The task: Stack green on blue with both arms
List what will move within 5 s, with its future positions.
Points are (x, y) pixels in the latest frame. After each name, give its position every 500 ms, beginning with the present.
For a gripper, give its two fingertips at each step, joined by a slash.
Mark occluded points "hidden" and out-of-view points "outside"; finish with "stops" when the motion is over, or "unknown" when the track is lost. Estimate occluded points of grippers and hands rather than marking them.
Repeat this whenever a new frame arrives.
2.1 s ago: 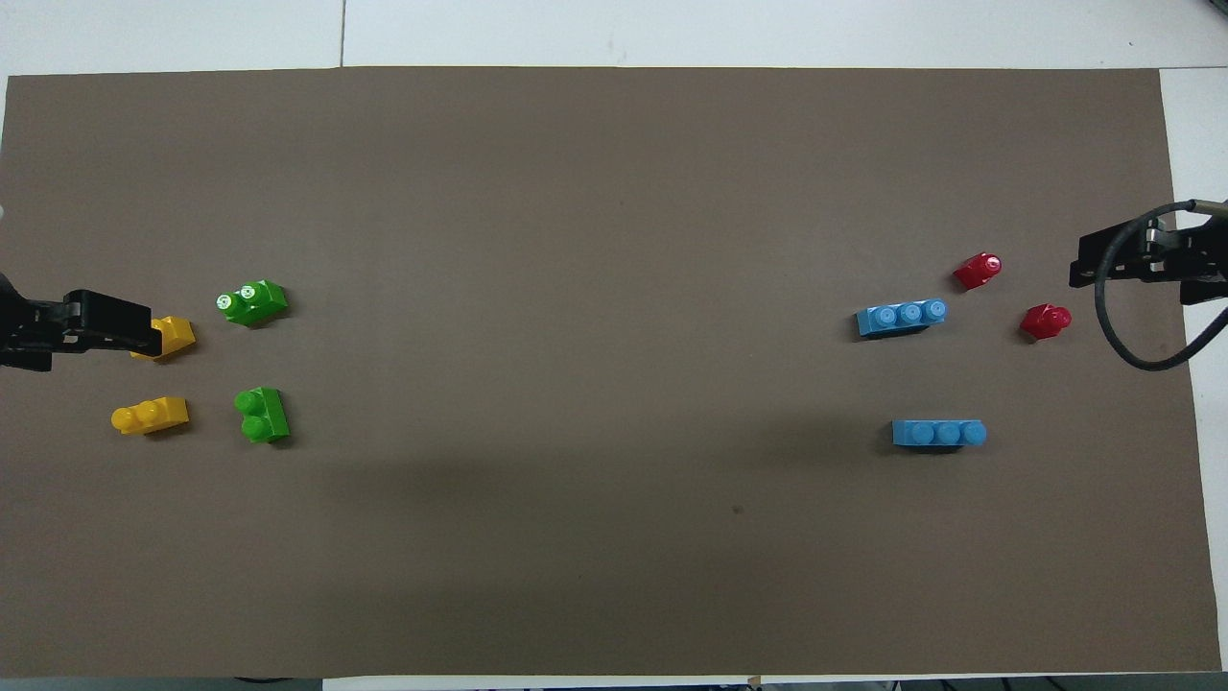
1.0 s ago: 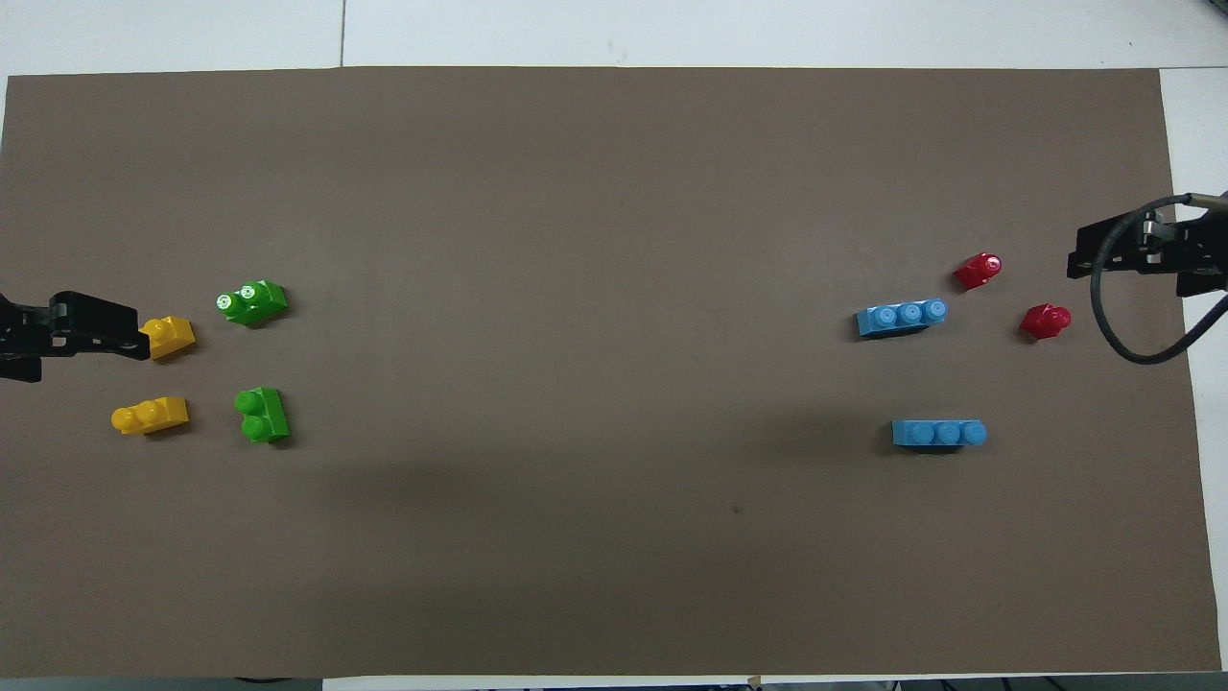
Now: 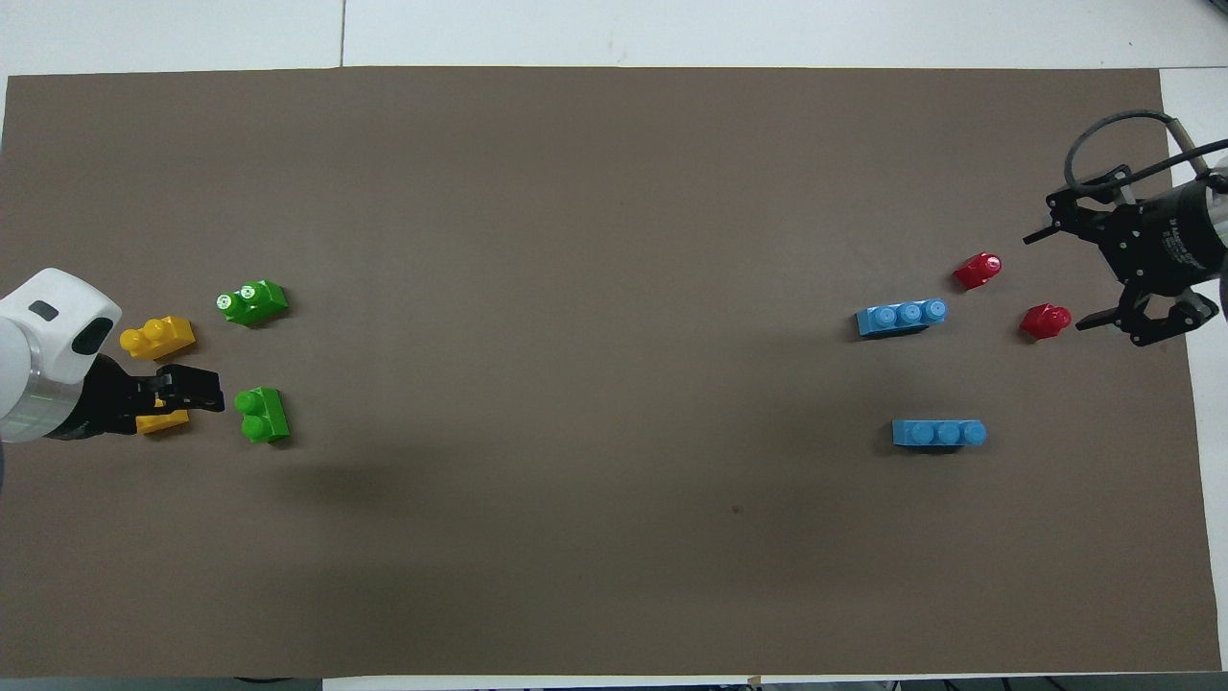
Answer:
green toy brick: (261, 415) (261, 415) (261, 415) (261, 415) (260, 415) (237, 405) (212, 388) (227, 383) (237, 376) (296, 356) (361, 343)
long blue toy brick: (902, 317) (902, 317) (902, 317) (902, 317) (902, 317) (902, 317) (902, 317) (900, 316) (877, 303) (777, 271) (642, 285)
robot's left gripper: (213, 399)/(131, 422) (241, 414)/(165, 437) (271, 403)/(202, 426) (284, 406)/(218, 428) (282, 409)/(243, 423) (242, 395)/(216, 406) (215, 368)/(188, 388) (236, 363)/(218, 392) (236, 357)/(223, 388) (310, 343)/(308, 375) (342, 324)/(349, 356)
robot's right gripper: (1080, 318)/(1032, 239) (1002, 309)/(985, 230) (965, 316)/(951, 242) (938, 323)/(926, 253) (919, 323)/(907, 257) (915, 333)/(902, 268) (916, 338)/(903, 279) (910, 326)/(904, 292) (896, 317)/(891, 293) (784, 273)/(783, 247) (649, 303)/(647, 275)

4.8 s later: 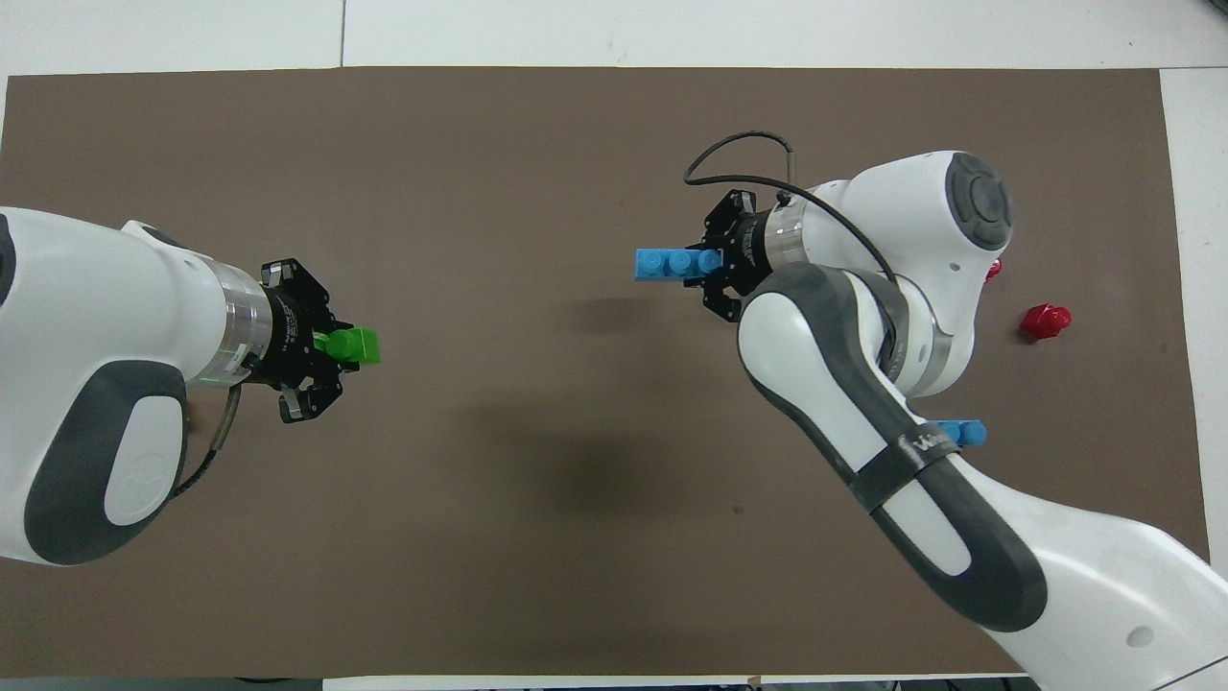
green toy brick: (345, 345) (384, 340) (443, 338) (485, 336) (514, 336) (538, 337) (549, 338) hidden hidden (558, 336) (558, 336)
long blue toy brick: (677, 265) (590, 316) (566, 335) (565, 344) stops
robot's left gripper: (342, 330)/(347, 362) (375, 326)/(383, 355) (439, 324)/(449, 352) (474, 324)/(482, 352) (511, 317)/(518, 344) (541, 324)/(546, 351) (551, 323)/(555, 349) (556, 324)/(558, 350) stops
robot's right gripper: (690, 280)/(690, 253) (603, 332)/(602, 305) (579, 350)/(581, 325) (578, 359)/(580, 334) (581, 357)/(583, 333) stops

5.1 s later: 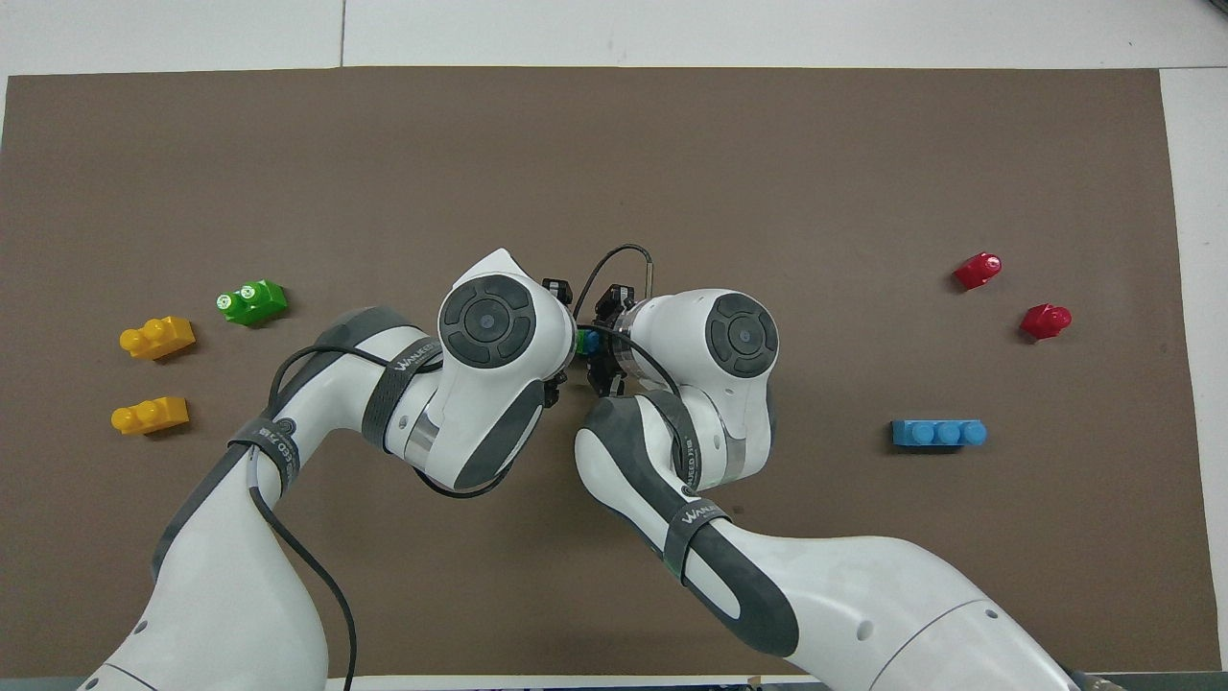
robot's left gripper: (562, 320)/(555, 370) (523, 291)/(517, 364) (417, 289)/(416, 367) (281, 303)/(252, 386) (216, 339)/(150, 410) (158, 352)/(72, 405) (151, 336)/(63, 385) (192, 327)/(98, 358) (197, 331)/(102, 352) (189, 318)/(93, 335) (187, 318)/(91, 334)
robot's right gripper: (586, 353)/(589, 329) (592, 368)/(598, 315) (594, 374)/(601, 310) (599, 362)/(607, 293) (650, 344)/(655, 268) (815, 320)/(781, 238) (1016, 307)/(937, 258) (1158, 307)/(1059, 292) (1190, 307)/(1087, 295) (1203, 307)/(1096, 296) (1203, 306)/(1096, 296)

